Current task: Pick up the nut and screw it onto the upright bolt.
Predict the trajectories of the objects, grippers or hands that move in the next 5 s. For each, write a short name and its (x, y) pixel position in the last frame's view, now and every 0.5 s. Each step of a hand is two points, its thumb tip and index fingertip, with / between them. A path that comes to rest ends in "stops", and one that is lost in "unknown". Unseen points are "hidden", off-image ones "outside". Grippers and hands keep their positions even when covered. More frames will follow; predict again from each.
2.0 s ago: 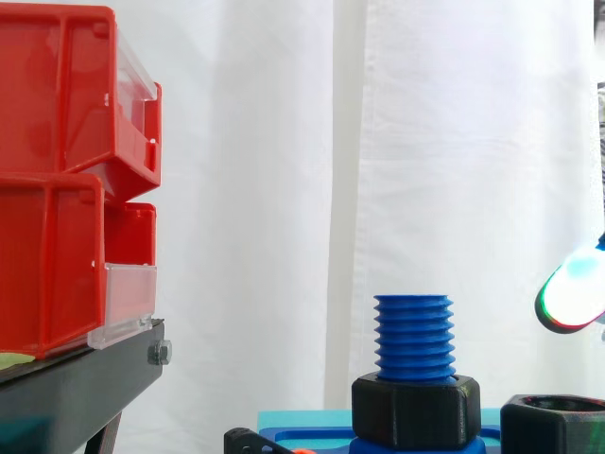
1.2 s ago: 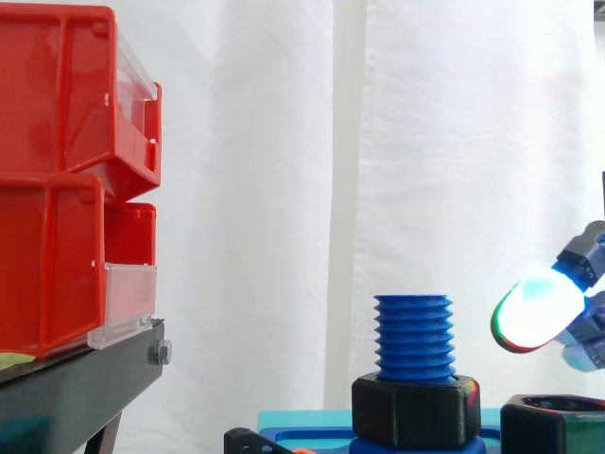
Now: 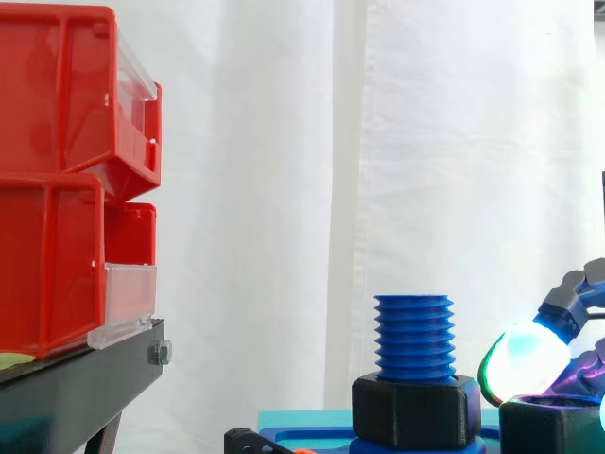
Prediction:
black hex nut: (563, 433) (571, 432) (573, 432) (573, 432) (571, 432) (571, 432) (574, 432) (577, 429) (580, 427) (583, 347) (586, 267)
five-fingered robot hand: (603, 416)/(497, 396) (601, 422)/(489, 391) (595, 414)/(484, 385) (598, 421)/(488, 393) (598, 425)/(495, 402) (602, 431)/(499, 406) (603, 431)/(501, 408) (603, 423)/(507, 408) (603, 416)/(513, 408) (603, 331)/(518, 344) (603, 247)/(522, 280)

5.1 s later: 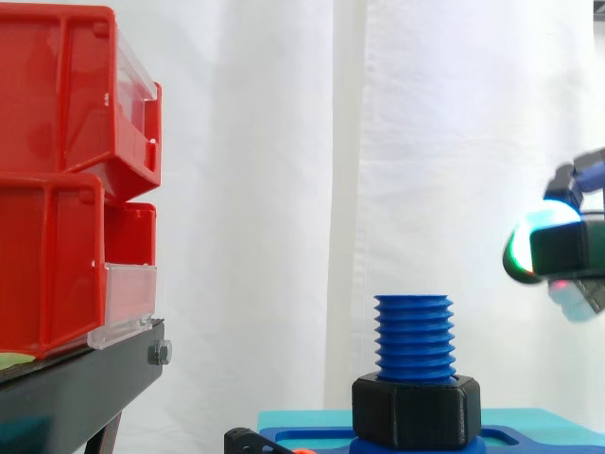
black hex nut: (586, 251) (523, 166) (466, 107) (440, 153) (421, 190) (416, 209) (418, 224) (419, 246) (421, 252) (421, 251) (421, 256)
five-fingered robot hand: (603, 230)/(523, 268) (551, 133)/(459, 190) (502, 65)/(403, 136) (472, 118)/(379, 174) (451, 159)/(361, 206) (446, 178)/(356, 224) (450, 193)/(356, 240) (452, 218)/(355, 260) (453, 223)/(356, 264) (453, 222)/(355, 262) (454, 229)/(357, 268)

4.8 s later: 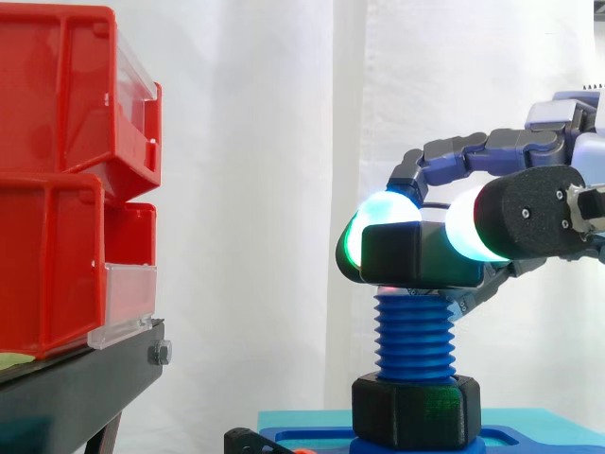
black hex nut: (422, 254) (421, 259) (421, 264) (409, 271) stops
five-fingered robot hand: (455, 227)/(356, 267) (452, 234)/(358, 270) (450, 238)/(357, 276) (427, 238)/(346, 324) (424, 241)/(343, 326) (416, 254)/(341, 338) (413, 262)/(338, 331) (412, 268)/(336, 329) (413, 272)/(336, 326) stops

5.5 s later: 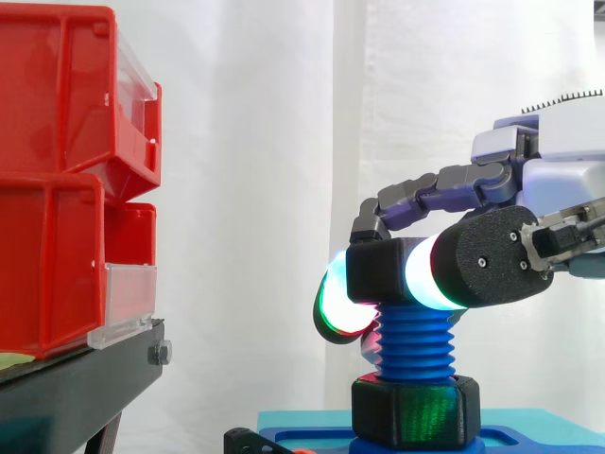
five-fingered robot hand: (414, 274)/(338, 327) (418, 279)/(342, 336) (422, 283)/(345, 345) (426, 286)/(345, 354) (429, 290)/(322, 344) (426, 285)/(305, 329) (432, 213)/(311, 285) (416, 150)/(307, 266) (416, 107)/(296, 247) (417, 64)/(286, 228) (420, 57)/(282, 232)

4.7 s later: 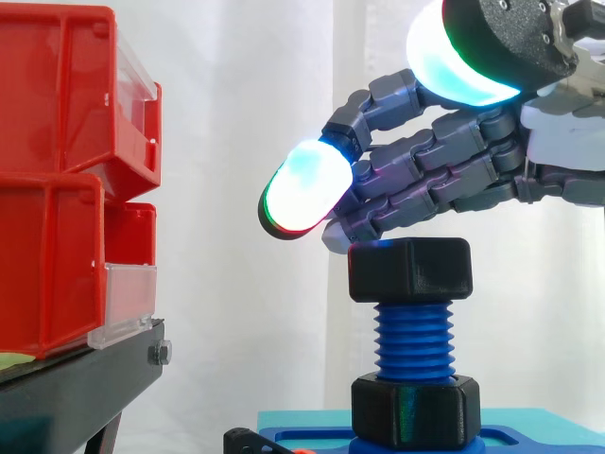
black hex nut: (410, 270) (410, 270) (411, 270) (411, 270) (412, 270) (415, 277) (419, 284) (418, 290) stops
five-fingered robot hand: (417, 47)/(282, 220) (422, 64)/(282, 240) (423, 81)/(287, 255) (423, 99)/(294, 266) (423, 116)/(301, 278) (419, 137)/(318, 287) (416, 157)/(336, 296) (416, 182)/(359, 304) (429, 206)/(403, 315) (432, 108)/(387, 247) (412, 13)/(288, 157)

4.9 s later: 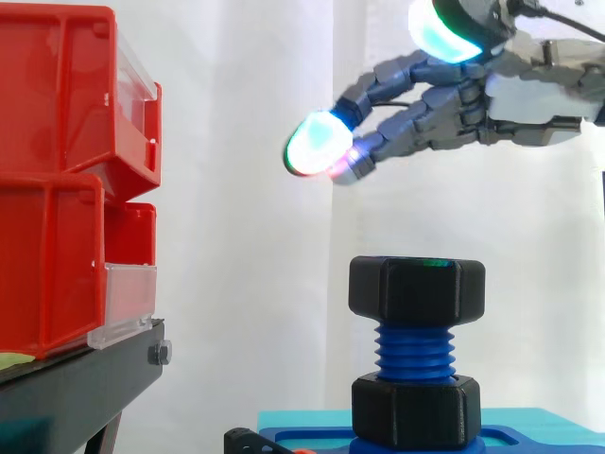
five-fingered robot hand: (417, 19)/(300, 163) (413, 4)/(266, 169) (435, 13)/(270, 211) (457, 21)/(277, 229) (475, 33)/(283, 245) (476, 67)/(288, 258) (472, 91)/(300, 262) (466, 126)/(361, 284) (459, 161)/(423, 306) (452, 157)/(424, 292) (444, 92)/(336, 221)

